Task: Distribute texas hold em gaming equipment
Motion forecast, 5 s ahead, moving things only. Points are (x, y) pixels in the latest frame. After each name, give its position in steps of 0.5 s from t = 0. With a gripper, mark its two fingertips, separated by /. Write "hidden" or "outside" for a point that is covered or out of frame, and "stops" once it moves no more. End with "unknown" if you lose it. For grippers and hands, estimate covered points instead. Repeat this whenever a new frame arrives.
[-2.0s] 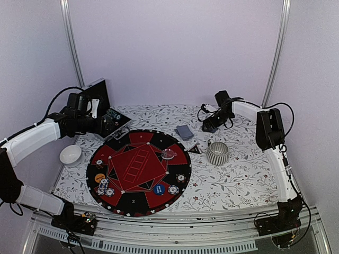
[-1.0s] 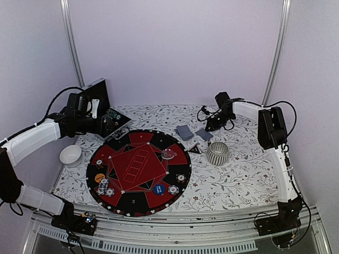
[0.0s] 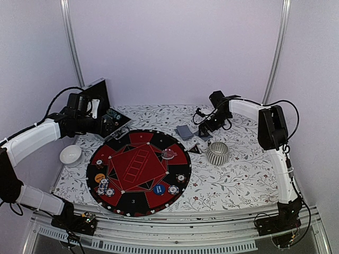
right gripper: (200, 135)/(206, 136) (203, 135)/(207, 137) (203, 134)/(206, 136) (199, 134)/(204, 135) (199, 136)/(204, 137) (201, 136)/(206, 137) (201, 130)/(206, 133) (201, 121)/(207, 125) (200, 132)/(206, 134) (201, 128)/(207, 129) (200, 132)/(206, 133)

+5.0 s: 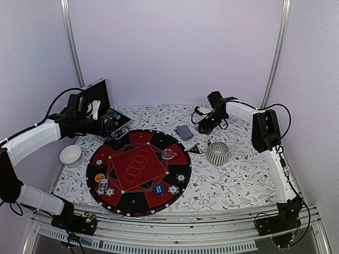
single blue-backed playing card: (203, 130) (203, 129) (202, 134) (203, 141) (203, 141) (203, 142) (204, 142) (204, 142) (205, 140) (207, 138) (183, 145)
right gripper: (200, 132)/(206, 133) (202, 130)/(207, 132) (206, 132)/(209, 133) (207, 138)/(210, 139) (203, 137)/(207, 139) (200, 143)/(205, 144) (201, 145)/(206, 147) (202, 145)/(207, 148) (198, 142)/(206, 145) (197, 139)/(206, 143) (176, 147)/(185, 152)

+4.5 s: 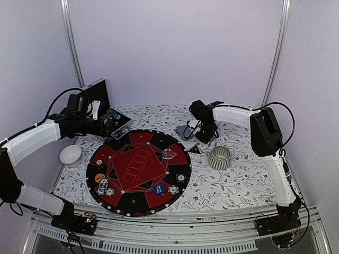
single blue-backed playing card: (207, 138) (181, 145) (156, 153) (149, 163) (159, 173) (143, 176) hidden (118, 176) (113, 171) (111, 171) (110, 170)
right gripper: (197, 139)/(206, 143) (175, 147)/(183, 152) (153, 156)/(160, 162) (145, 165)/(153, 171) (150, 173)/(158, 178) (140, 179)/(147, 185) (132, 177)/(136, 182) (120, 176)/(124, 179) (116, 170)/(119, 175) (114, 169)/(118, 174) (113, 168)/(117, 174)

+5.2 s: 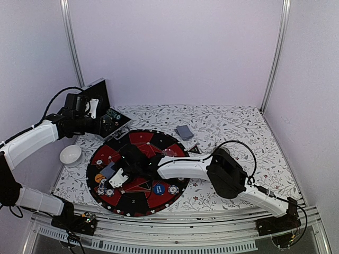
deck of blue-backed cards: (184, 132) (184, 132) (184, 132) (184, 132) (184, 132) (184, 132) (184, 132) (184, 131) (182, 130) (159, 128) (130, 158)
left gripper: (114, 124)/(112, 129) (114, 124)/(112, 129) (114, 124)/(112, 129) (114, 124)/(112, 129) (114, 124)/(112, 129) (114, 124)/(112, 129) (114, 124)/(112, 129) (114, 124)/(112, 129) (114, 124)/(113, 129) (118, 122)/(117, 129) (124, 144)/(123, 152)
right gripper: (113, 168)/(117, 174) (115, 151)/(111, 175) (151, 108)/(164, 119) (170, 126)/(176, 134) (175, 133)/(179, 140) (176, 133)/(181, 140) (178, 132)/(183, 140) (180, 131)/(184, 139) (179, 131)/(183, 138) (160, 130)/(163, 137) (134, 159)/(137, 166)

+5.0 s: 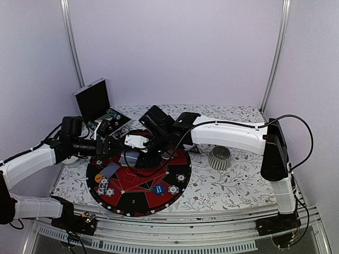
deck of blue-backed cards: (130, 158) (127, 160) (125, 162) (125, 161) (125, 154) (125, 151) (127, 150) (139, 152) (137, 152) (135, 153) (133, 153)
left gripper: (124, 144)/(123, 151) (127, 149)/(125, 156) (128, 153)/(127, 159) (129, 155)/(129, 159) (127, 152)/(127, 155) (127, 149)/(127, 151) (127, 145)/(127, 148) (114, 119)/(126, 146) (126, 128)/(131, 150) (137, 138)/(136, 153) (145, 144)/(140, 156)
right gripper: (135, 159)/(137, 166) (132, 160)/(134, 168) (130, 162)/(133, 169) (132, 155)/(134, 165) (139, 127)/(136, 142) (132, 145)/(130, 151) (133, 146)/(131, 151) (144, 150)/(143, 153) (143, 148)/(143, 152) (142, 146)/(142, 151) (140, 145)/(142, 149)

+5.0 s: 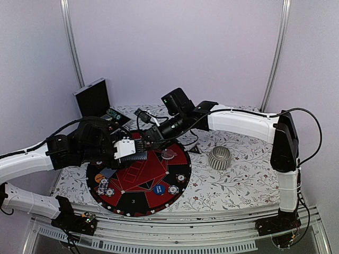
right gripper: (140, 144)/(141, 149) (139, 143)/(140, 149) (140, 143)/(141, 148) (140, 143)/(141, 148) (141, 144)/(142, 149) (141, 142)/(142, 147) (141, 138)/(141, 142) stops

